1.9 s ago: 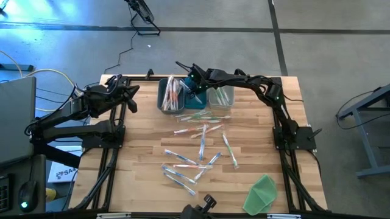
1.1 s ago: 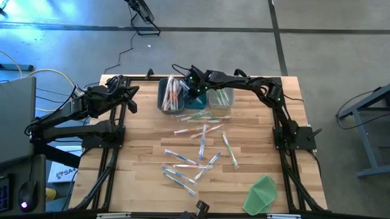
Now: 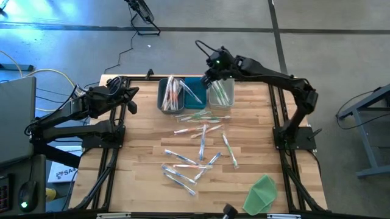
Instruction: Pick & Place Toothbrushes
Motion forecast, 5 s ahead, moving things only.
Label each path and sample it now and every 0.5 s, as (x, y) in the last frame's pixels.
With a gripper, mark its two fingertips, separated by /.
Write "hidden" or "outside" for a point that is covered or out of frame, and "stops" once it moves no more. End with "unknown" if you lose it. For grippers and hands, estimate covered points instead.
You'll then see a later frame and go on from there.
robot's left gripper: (139, 88)/(139, 88) (138, 89)/(138, 89) (138, 89)/(138, 89) (138, 89)/(138, 89) (142, 93)/(142, 93) (158, 107)/(158, 107) (173, 127)/(173, 127) (174, 132)/(174, 132) (174, 132)/(174, 132) (176, 131)/(176, 131) (177, 132)/(177, 132)
robot's right gripper: (206, 74)/(206, 74) (214, 75)/(214, 75) (233, 74)/(233, 74) (240, 85)/(240, 85) (239, 98)/(239, 98) (239, 99)/(239, 99) (239, 99)/(239, 99) (237, 99)/(237, 99) (237, 96)/(237, 96) stops

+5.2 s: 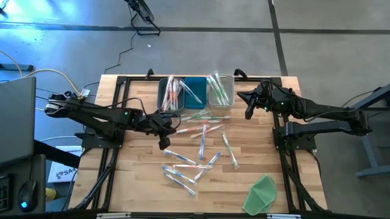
robot's left gripper: (176, 131)/(176, 131) (176, 139)/(176, 139) (175, 145)/(175, 149) (173, 148)/(173, 154) (175, 151)/(175, 156) (175, 151)/(175, 156) (175, 151)/(175, 156) (175, 151)/(175, 156) (175, 151)/(175, 156) (174, 156)/(174, 158) (172, 155)/(172, 158)

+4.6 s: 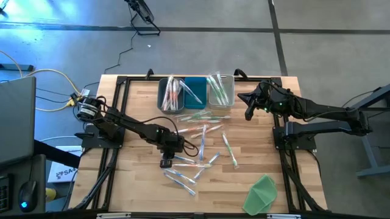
wrapped blue toothbrush: (182, 158) (181, 157) (180, 157) (178, 159) (176, 145) (182, 123) (188, 100) (192, 91) (194, 85) (193, 87) (194, 89)
robot's left gripper: (174, 155)/(173, 158) (173, 155)/(172, 158) (172, 157)/(172, 157) (170, 159)/(170, 159) (169, 145)/(169, 145) (172, 128)/(172, 128) (180, 107)/(180, 107) (188, 96)/(188, 96) (191, 92)/(191, 92) stops

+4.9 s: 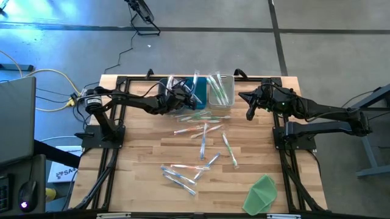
wrapped blue toothbrush: (194, 89) (196, 92) (197, 94) stops
robot's left gripper: (191, 95)/(191, 95) (190, 94)/(191, 94) (188, 89)/(190, 89) (179, 87)/(179, 87) (183, 87)/(183, 87) (187, 85)/(187, 85) (182, 84)/(182, 84) (177, 93)/(177, 93) (178, 104)/(178, 104) (173, 103)/(173, 103) (158, 100)/(158, 100)

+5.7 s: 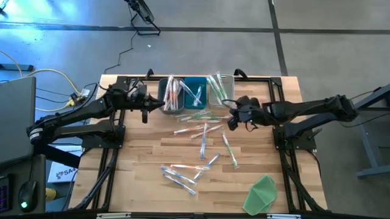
wrapped green toothbrush: (230, 150) (230, 150) (230, 150) (230, 150) (230, 150) (230, 150) (230, 150) (229, 147) (228, 143) (221, 121) (218, 90)
robot's right gripper: (230, 111)/(230, 111) (232, 138)/(232, 138) (228, 141)/(230, 140) (225, 143)/(229, 141) (225, 142)/(228, 141) (225, 143)/(228, 142) (225, 143)/(228, 142) (226, 142)/(227, 142) (225, 140)/(225, 140) (218, 111)/(219, 111) (219, 80)/(219, 80)

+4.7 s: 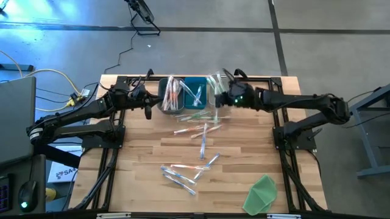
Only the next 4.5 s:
wrapped green toothbrush: (217, 107) (219, 78) (219, 82) (218, 86) (218, 89) stops
robot's right gripper: (216, 96)/(216, 96) (220, 71)/(220, 71) (221, 68)/(222, 68) (221, 78)/(221, 78) (218, 80)/(222, 80) (219, 76)/(223, 75) (215, 77)/(217, 77) (207, 87)/(208, 86) (202, 100)/(203, 98) (199, 114)/(201, 112)

